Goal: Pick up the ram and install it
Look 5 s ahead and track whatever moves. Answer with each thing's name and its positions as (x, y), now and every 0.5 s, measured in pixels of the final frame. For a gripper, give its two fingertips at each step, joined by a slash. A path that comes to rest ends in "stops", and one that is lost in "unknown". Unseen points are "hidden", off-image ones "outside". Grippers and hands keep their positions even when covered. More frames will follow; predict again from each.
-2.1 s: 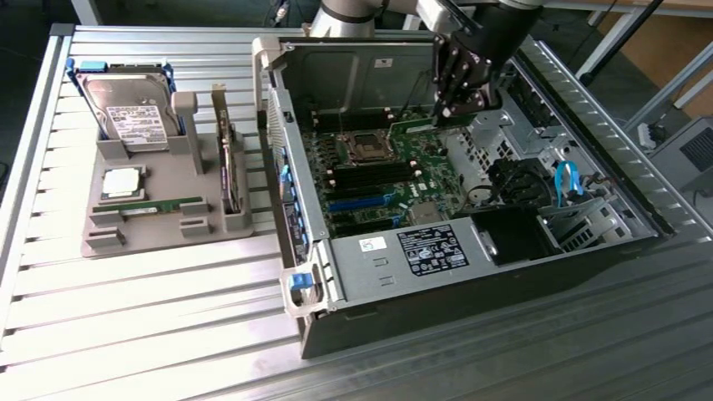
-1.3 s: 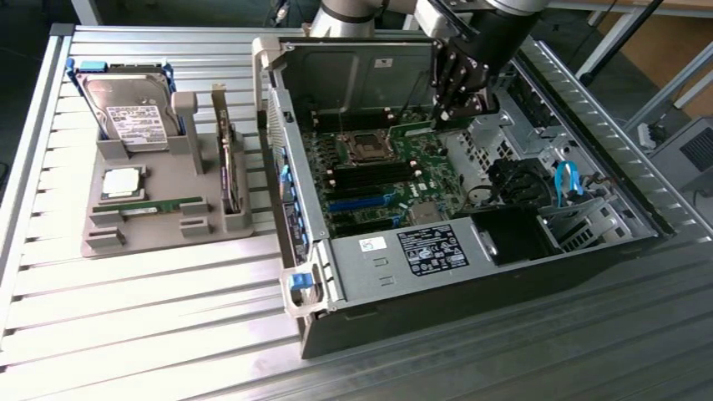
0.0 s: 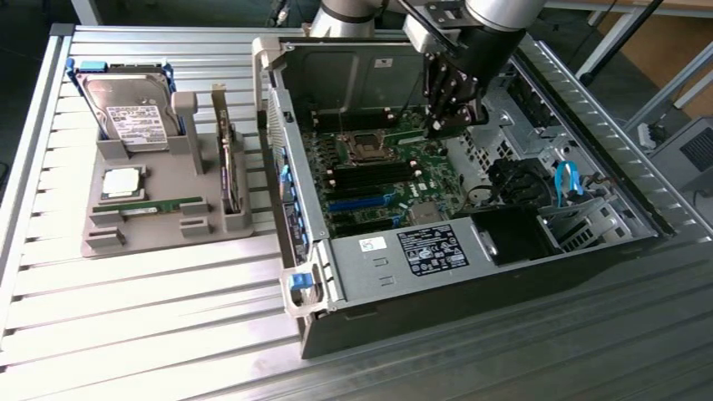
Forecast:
green RAM stick: (422, 136) (420, 138) (416, 141) (408, 145) (401, 149) (398, 153) (396, 155) (395, 158) (393, 160) (388, 163) (383, 166)
gripper: (428, 132)/(429, 133) (427, 134)/(428, 136) (422, 137)/(423, 139) (412, 142)/(413, 143) (407, 146)/(408, 147) (405, 149)/(405, 150) (403, 151)/(404, 153) (402, 154)/(402, 156) (401, 158)/(401, 159) (398, 161)/(399, 162) (391, 163)/(391, 165)

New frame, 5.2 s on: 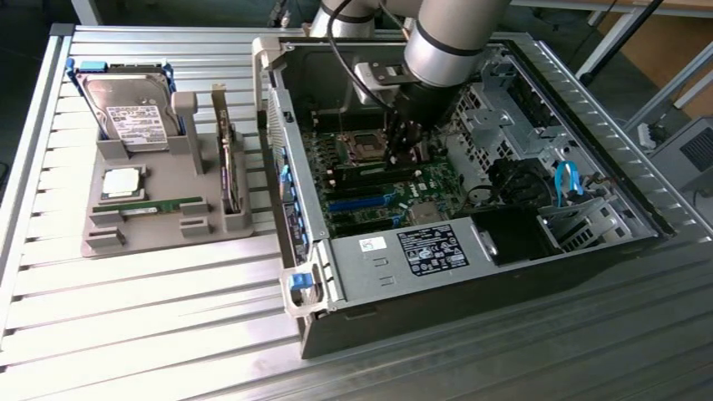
gripper: (389, 164)/(389, 166) (386, 167)/(386, 168) (384, 169)/(384, 170) (383, 170)/(384, 172) (382, 171)/(382, 172) (380, 166)/(384, 177) (382, 159)/(386, 171) (390, 162)/(390, 162) (393, 162)/(393, 162) (402, 161)/(402, 161) (411, 161)/(411, 161)

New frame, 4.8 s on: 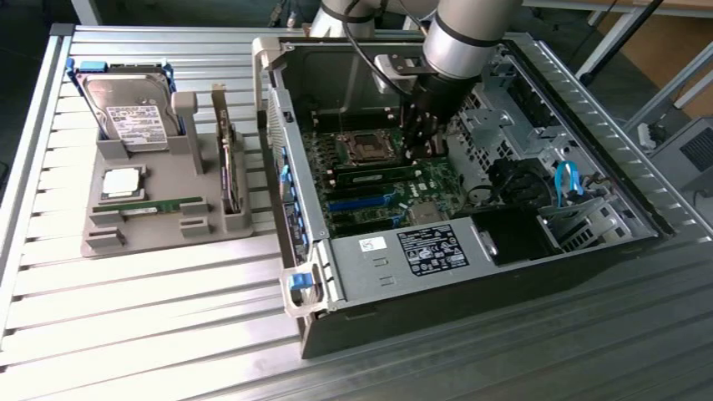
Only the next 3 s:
gripper: (406, 161)/(406, 161) (420, 159)/(420, 159) (435, 158)/(435, 158) (444, 146)/(444, 146) (447, 142)/(447, 142) (447, 142)/(447, 142) (440, 147)/(440, 147)

